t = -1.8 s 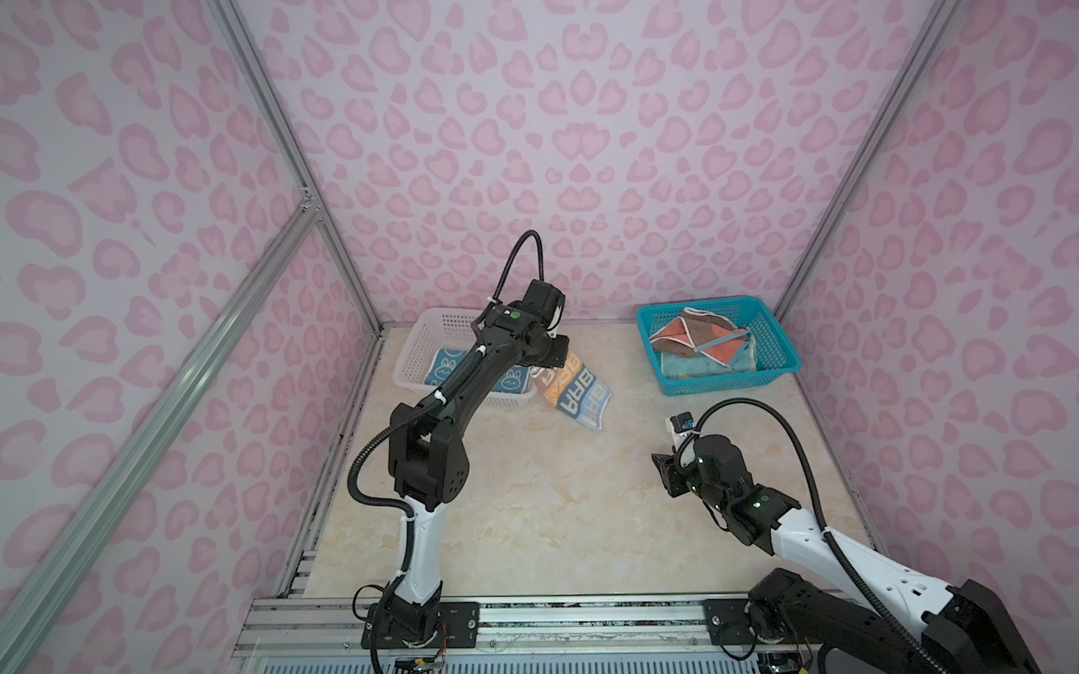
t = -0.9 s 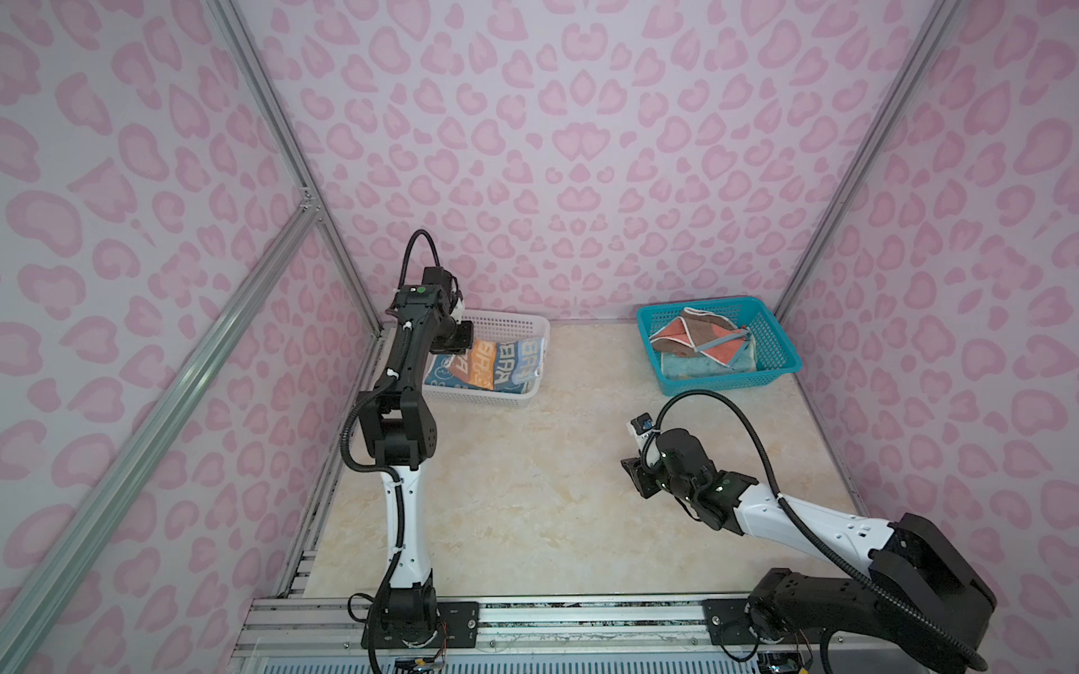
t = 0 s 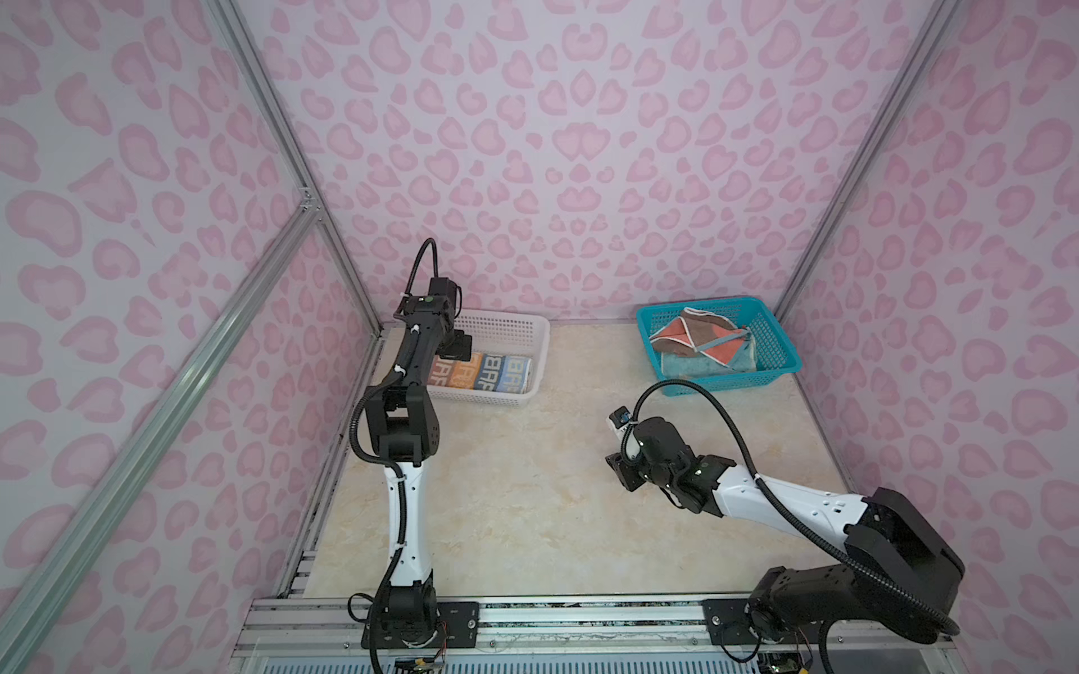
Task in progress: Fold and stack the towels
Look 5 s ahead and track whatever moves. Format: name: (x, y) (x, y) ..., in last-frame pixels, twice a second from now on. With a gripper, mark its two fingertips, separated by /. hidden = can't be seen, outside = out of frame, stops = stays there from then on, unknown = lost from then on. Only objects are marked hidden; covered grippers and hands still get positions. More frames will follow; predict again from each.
orange and brown bear towel: (700, 335) (700, 335) (700, 335) (700, 335) (700, 335) (699, 335) (703, 339) (662, 363) (627, 396) (619, 426) (610, 456)
robot's left gripper: (425, 354)/(462, 357) (440, 377)/(476, 377) (427, 342)/(469, 341) (466, 373)/(508, 372) (505, 396)/(546, 402) (505, 401)/(546, 407) (508, 405)/(548, 412) (502, 410)/(544, 417) (505, 419)/(545, 429) (554, 442)/(590, 457) (592, 439)/(626, 458)
robot's right gripper: (607, 459)/(624, 448) (615, 447)/(633, 436) (669, 383)/(694, 382) (700, 346)/(725, 351) (726, 324)/(747, 334) (724, 336)/(724, 336) (732, 316)/(732, 316) (678, 308)/(679, 308) (617, 392)/(618, 392) (604, 431)/(614, 430) (625, 435)/(642, 435)

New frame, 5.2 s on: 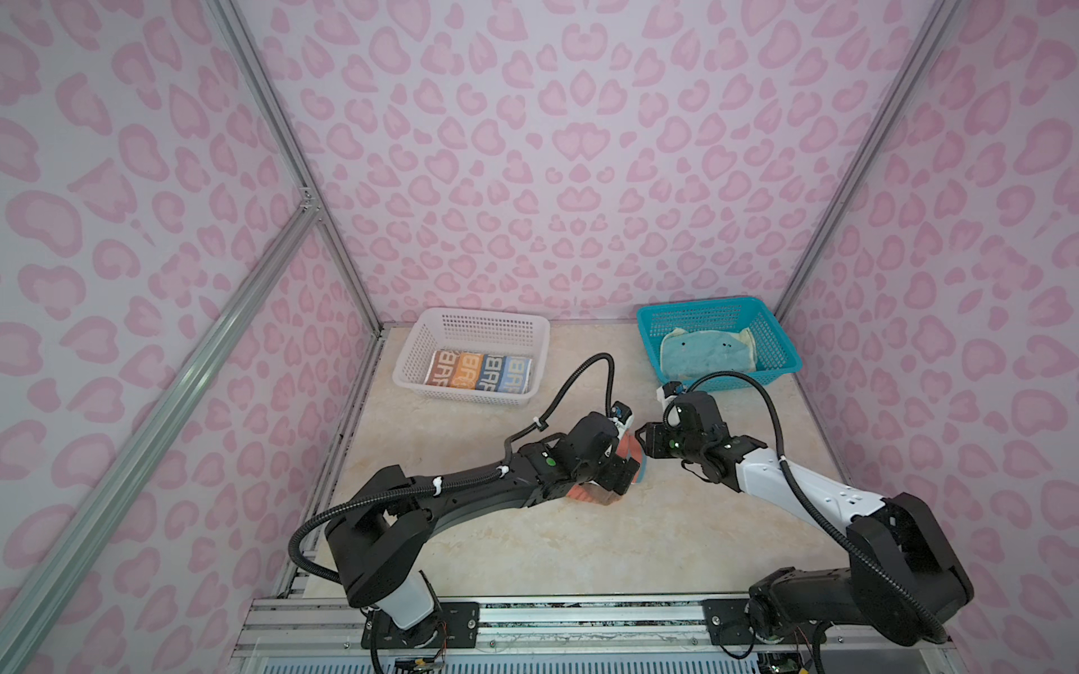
orange and brown bear towel: (607, 468) (603, 454) (602, 452) (604, 453) (604, 455) (617, 447) (634, 446) (634, 461) stops
robot's left gripper: (605, 444)/(639, 468) (609, 468)/(634, 494) (614, 474)/(618, 479) (615, 461)/(617, 462) (596, 443)/(597, 443) (540, 427)/(542, 427) (514, 435)/(515, 435) (556, 454)/(557, 454) (585, 453)/(609, 459) (552, 430)/(587, 435) (526, 425)/(565, 429)
robot's right gripper: (637, 434)/(655, 434) (659, 452)/(677, 454) (654, 457)/(671, 458) (644, 459)/(659, 460) (630, 458)/(631, 458) (694, 432)/(695, 432) (730, 441)/(734, 442) (679, 438)/(697, 435) (660, 445)/(676, 442) (618, 453)/(633, 449) (599, 452)/(614, 449)

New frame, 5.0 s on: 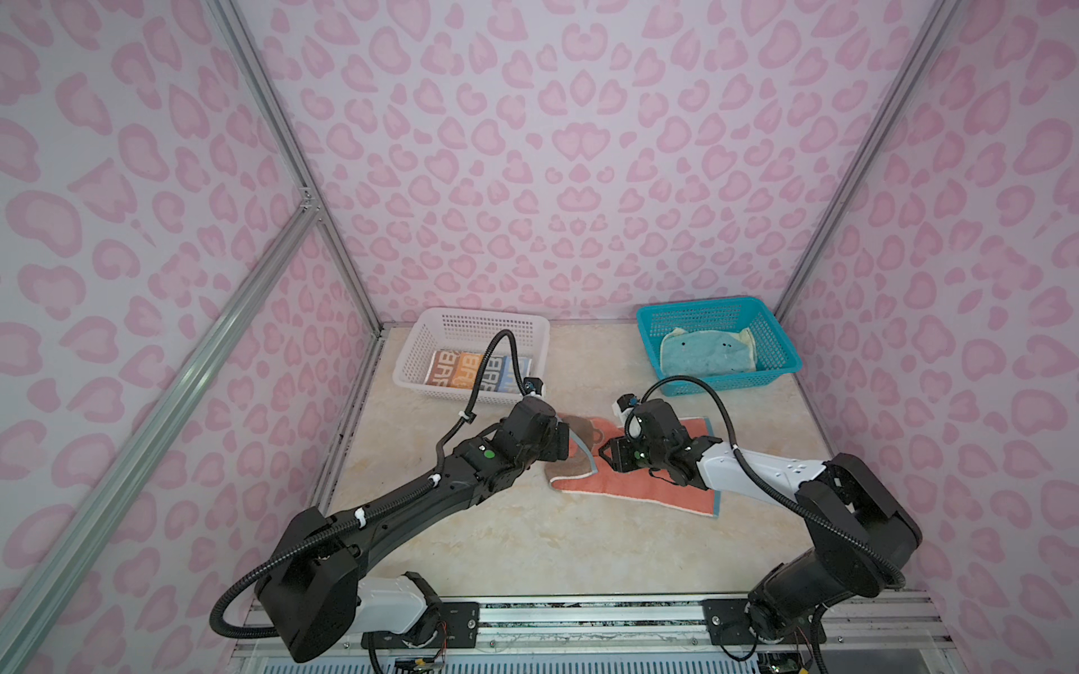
robot's left gripper: (526, 425)/(565, 429) (498, 426)/(537, 426) (494, 428)/(533, 427) (495, 428)/(534, 427) (495, 429)/(534, 429) (496, 422)/(539, 426) (528, 400)/(566, 415) (564, 410)/(595, 432) (593, 425)/(620, 446) (612, 437)/(612, 438) (596, 389)/(597, 390)
robot's right gripper: (599, 452)/(614, 449) (590, 456)/(604, 453) (579, 463)/(590, 461) (570, 450)/(580, 447) (567, 448)/(577, 445) (581, 443)/(581, 443) (653, 450)/(654, 450) (671, 464)/(672, 463) (665, 461)/(665, 460) (663, 457)/(663, 457) (666, 418)/(666, 418)

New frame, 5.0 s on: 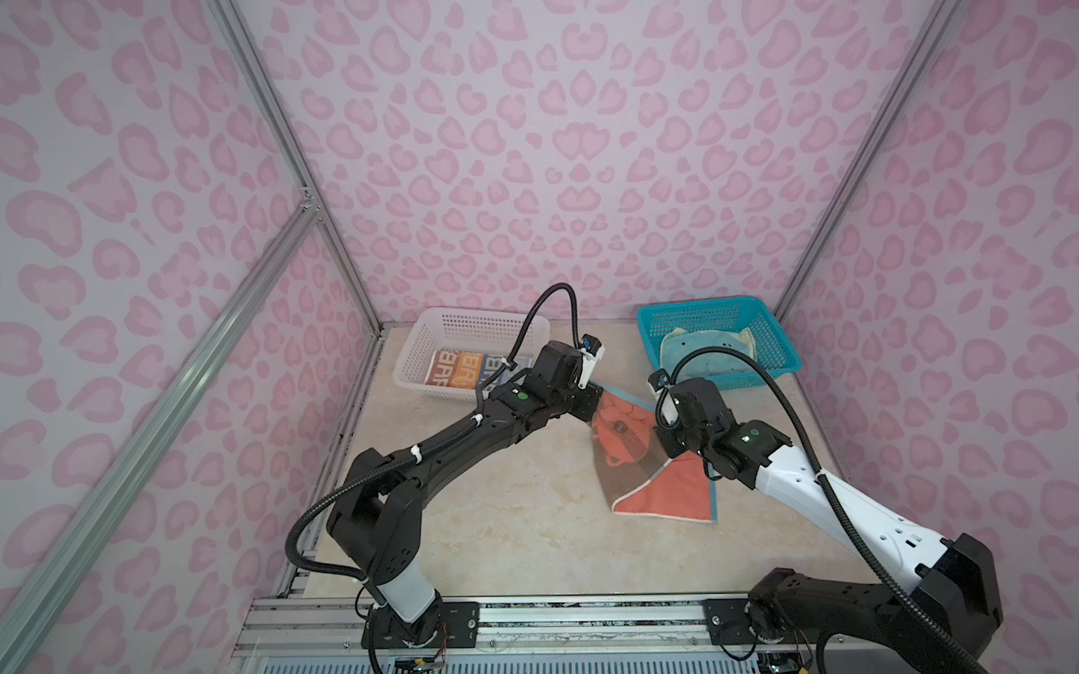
orange and brown bear towel: (649, 458) (636, 393) (597, 394) (607, 439) (607, 441) (605, 442) (604, 454) (604, 469) stops
robot's left gripper: (596, 390)/(597, 390) (579, 328)/(580, 328) (565, 344)/(566, 344) (554, 347)/(555, 348) (579, 333)/(580, 334) (575, 350)/(576, 351) (571, 378)/(572, 378) (566, 418)/(567, 418) (565, 432)/(566, 432) (552, 468)/(565, 473) (527, 462)/(553, 467)
robot's right gripper: (666, 418)/(666, 418) (674, 333)/(675, 333) (678, 360)/(679, 360) (669, 357)/(669, 356) (669, 348)/(669, 348) (648, 372)/(649, 371) (645, 403)/(645, 403) (641, 445)/(641, 444) (643, 452)/(644, 452) (636, 513)/(639, 504) (622, 506)/(628, 491)

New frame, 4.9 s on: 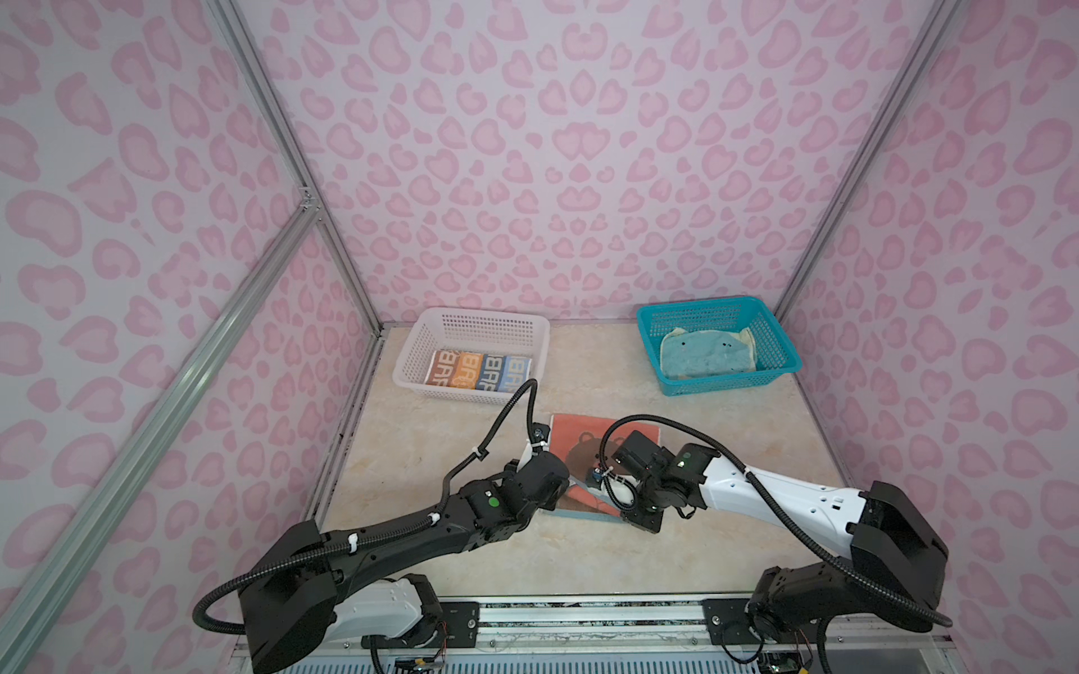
robot's left gripper: (531, 466)/(554, 471) (502, 441)/(550, 444) (487, 439)/(535, 439) (486, 440)/(534, 441) (512, 420)/(556, 423) (536, 405)/(575, 409) (541, 406)/(574, 408) (542, 411)/(574, 413) (555, 413)/(572, 414) (565, 415)/(566, 415) (548, 409)/(571, 409)
robot's right gripper: (626, 519)/(629, 504) (598, 485)/(609, 475) (587, 507)/(597, 499) (573, 524)/(580, 513) (628, 444)/(641, 441) (655, 430)/(670, 431) (652, 427)/(663, 428) stops

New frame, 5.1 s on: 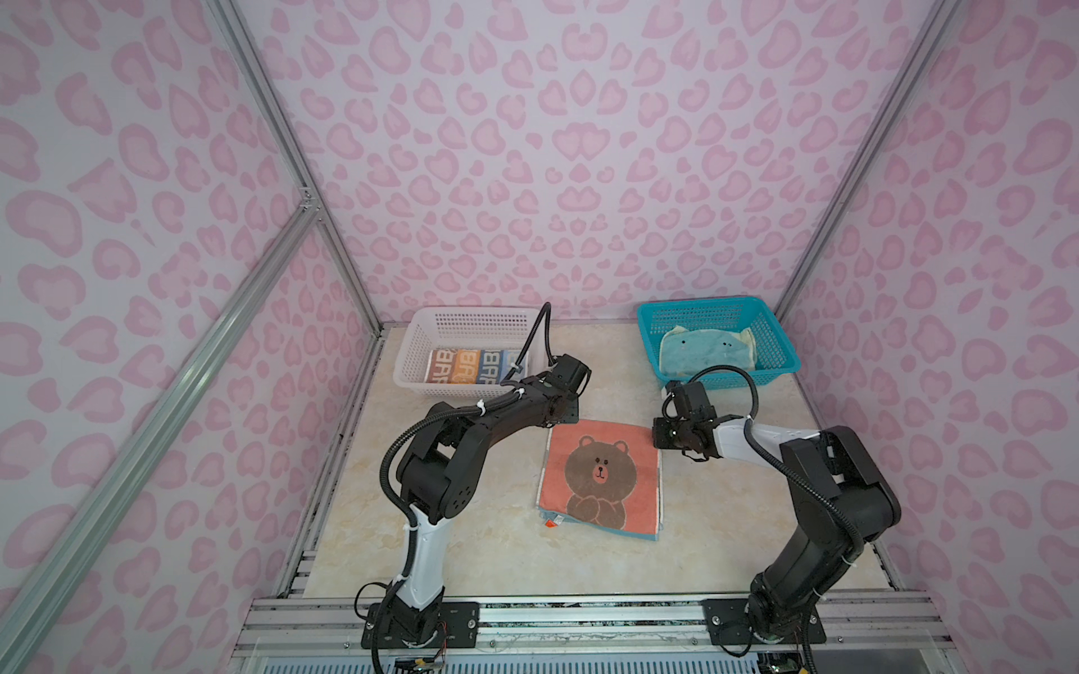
orange and brown bear towel: (600, 477) (600, 477) (599, 475) (597, 477) (594, 463) (589, 453) (588, 461) (590, 471) (587, 477) stops
robot's left gripper: (548, 410)/(569, 410) (548, 422)/(564, 422) (559, 420)/(560, 420) (554, 421)/(556, 421) (550, 406)/(552, 406) (543, 394)/(544, 394) (538, 418)/(540, 418) (534, 459)/(539, 459) (508, 465)/(551, 468) (511, 470)/(551, 466) (530, 471)/(558, 468)
robot's right gripper: (653, 434)/(660, 434) (653, 434)/(660, 434) (650, 431)/(654, 431) (650, 431)/(650, 431) (646, 415)/(646, 415) (644, 408)/(645, 407) (641, 443)/(642, 443) (645, 488)/(645, 487) (645, 478)/(660, 474) (615, 484)/(627, 481) (617, 483)/(623, 482)

